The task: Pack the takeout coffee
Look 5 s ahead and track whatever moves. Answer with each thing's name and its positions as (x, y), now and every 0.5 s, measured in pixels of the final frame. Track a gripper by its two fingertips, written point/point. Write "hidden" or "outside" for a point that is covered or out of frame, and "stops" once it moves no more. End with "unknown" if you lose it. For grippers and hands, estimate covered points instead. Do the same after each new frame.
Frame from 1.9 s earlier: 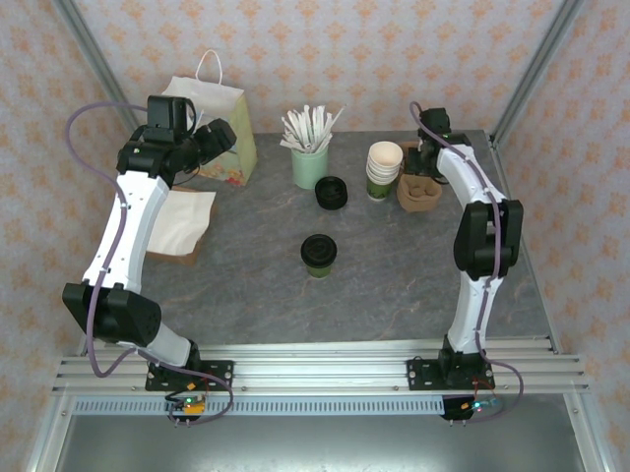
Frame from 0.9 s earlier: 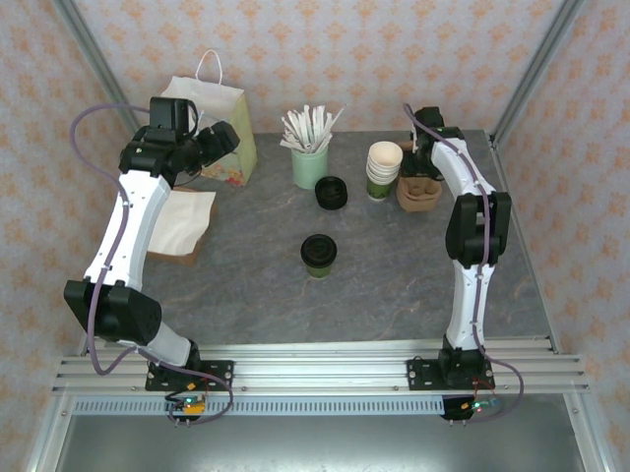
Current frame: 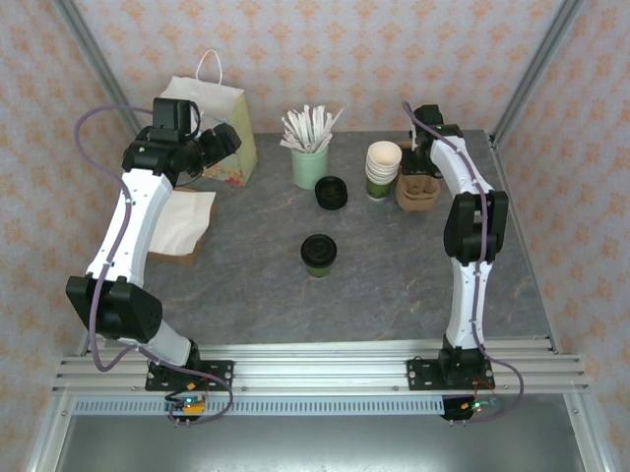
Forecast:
robot's right gripper: (409, 171)/(420, 171) (409, 170)/(420, 170) (417, 155)/(427, 155) (416, 165)/(427, 165) (414, 167)/(427, 168) (415, 163)/(427, 164) (419, 160)/(432, 162) (415, 163)/(430, 166) (410, 172)/(424, 174) (410, 171)/(423, 173) (413, 165)/(423, 167)

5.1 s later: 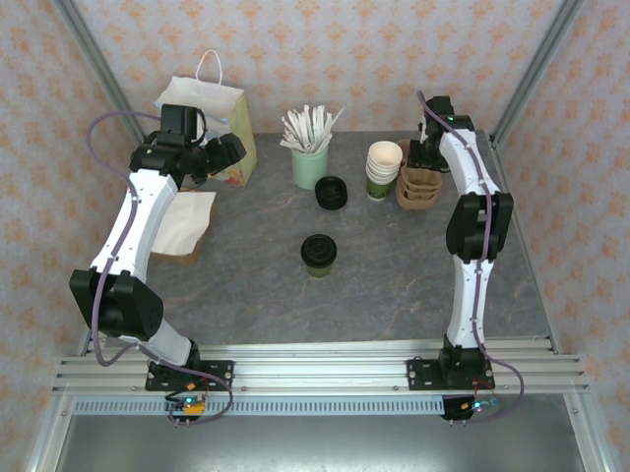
brown pulp cup carrier: (420, 165) (434, 160) (411, 212) (383, 255) (377, 261) (376, 262) (376, 263) (376, 263) (376, 263) (377, 255) (376, 240)
robot's left gripper: (214, 166)/(239, 152) (215, 167)/(240, 152) (218, 170)/(244, 156) (224, 174)/(250, 161) (224, 173)/(250, 161) (224, 173)/(250, 161) (224, 173)/(250, 161) (224, 174)/(250, 162) (224, 174)/(250, 162) (220, 173)/(247, 162) (170, 152)/(196, 134)
robot's right gripper: (414, 165)/(424, 166) (426, 150)/(437, 151) (407, 213)/(419, 214) (376, 260)/(387, 259) (371, 263)/(386, 263) (369, 264)/(386, 262) (369, 265)/(383, 262) (369, 263)/(382, 261) (370, 264)/(382, 261) (373, 259)/(384, 258) (370, 238)/(381, 236)

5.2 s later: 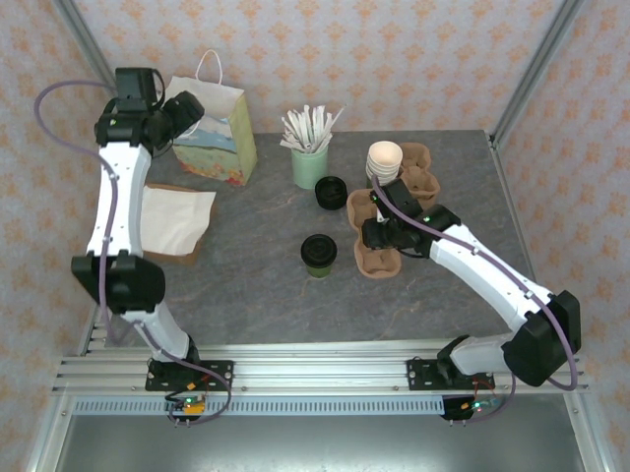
paper bag with white handles: (211, 134) (211, 134) (211, 134) (213, 133) (227, 131) (218, 111) (264, 120) (358, 175) (391, 211) (391, 220) (387, 234)
brown pulp cup carrier: (374, 234) (373, 235) (373, 235) (372, 236) (374, 234) (380, 225) (409, 194) (500, 148) (498, 125) (433, 142) (419, 156)
robot's left gripper: (170, 131)/(194, 110) (180, 129)/(199, 113) (186, 123)/(202, 106) (191, 124)/(202, 111) (199, 120)/(202, 115) (179, 96)/(179, 96) (222, 121)/(223, 121) (327, 165)/(328, 165) (358, 198)/(359, 197) (357, 206)/(358, 206) (353, 220)/(355, 219)
robot's right gripper: (369, 234)/(379, 233) (368, 234)/(378, 232) (367, 236)/(377, 235) (367, 237)/(377, 236) (368, 236)/(377, 235) (374, 231)/(383, 230) (406, 194)/(417, 195) (490, 150)/(504, 154) (486, 128)/(501, 131) (425, 144)/(437, 145) (411, 157)/(423, 159)

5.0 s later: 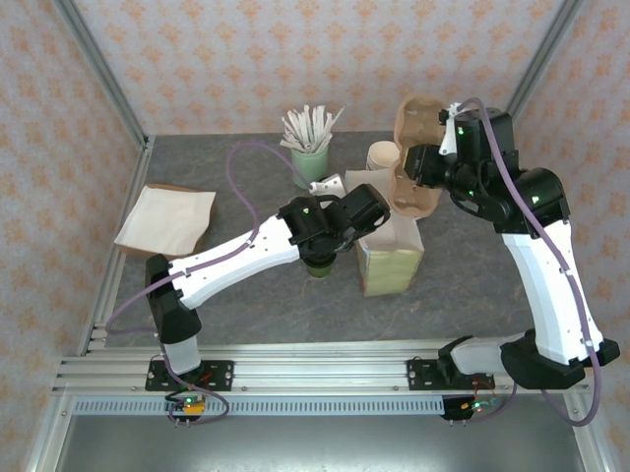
brown pulp cup carrier: (419, 156) (419, 156) (411, 165) (405, 183) (402, 195) (402, 198) (403, 200) (406, 204) (406, 206) (406, 212) (402, 219)
robot's left gripper: (353, 220)/(355, 219) (348, 224)/(362, 218) (346, 220)/(365, 212) (348, 220)/(366, 213) (336, 208)/(355, 202) (339, 205)/(355, 205) (351, 210)/(351, 210) (351, 211)/(351, 211) stops
robot's right gripper: (411, 157)/(423, 159) (412, 156)/(424, 158) (406, 166)/(418, 168) (399, 186)/(410, 187) (396, 197)/(407, 198) (396, 200)/(407, 200) (396, 199)/(407, 200) (400, 204)/(411, 204) (401, 201)/(412, 201) (399, 215)/(410, 215) (396, 224)/(407, 223)

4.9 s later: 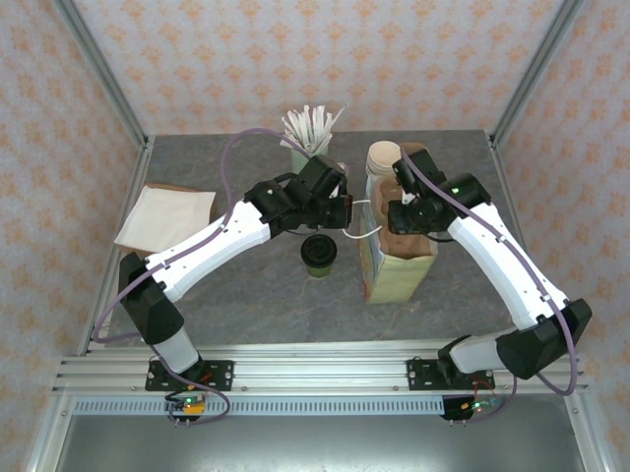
brown pulp cup carrier: (403, 218) (402, 221) (403, 223) (404, 227) (409, 229) (407, 235) (404, 239) (402, 243) (400, 247) (398, 252) (395, 252)
robot's right gripper: (396, 223)/(407, 223) (394, 226)/(405, 226) (396, 226)/(407, 226) (399, 234)/(409, 233) (403, 229)/(414, 229) (401, 238)/(412, 238) (398, 244)/(408, 243) (395, 248)/(405, 248) (391, 255)/(400, 255) (388, 260)/(398, 259) (386, 268)/(397, 268)

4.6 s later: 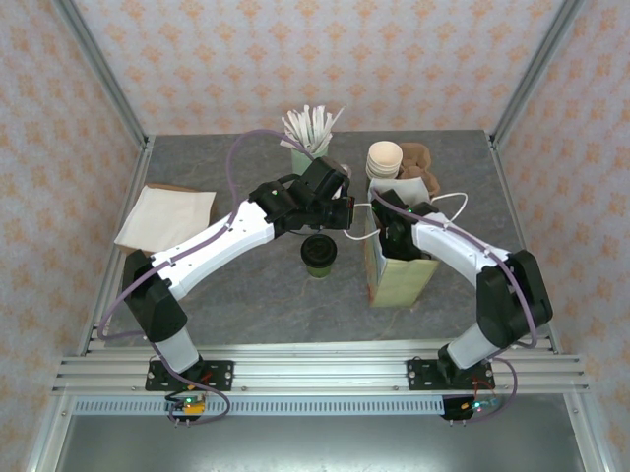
paper bag with white handles: (401, 244) (397, 241) (393, 239) (391, 237) stops
robot's left gripper: (348, 214)/(349, 214) (346, 216)/(347, 216) (342, 210)/(342, 210) (334, 214)/(335, 214) (333, 215)/(333, 215) (332, 215)/(335, 215) (332, 215)/(335, 215) (333, 214)/(336, 215) (331, 212)/(342, 213) (313, 189)/(346, 190) (225, 183)/(261, 176)
robot's right gripper: (387, 260)/(397, 260) (385, 268)/(397, 267) (379, 264)/(394, 264) (366, 256)/(381, 255) (366, 255)/(386, 254) (366, 240)/(394, 238) (364, 221)/(398, 219) (366, 211)/(403, 209) (375, 191)/(413, 190) (375, 184)/(408, 182) (320, 218)/(349, 201)

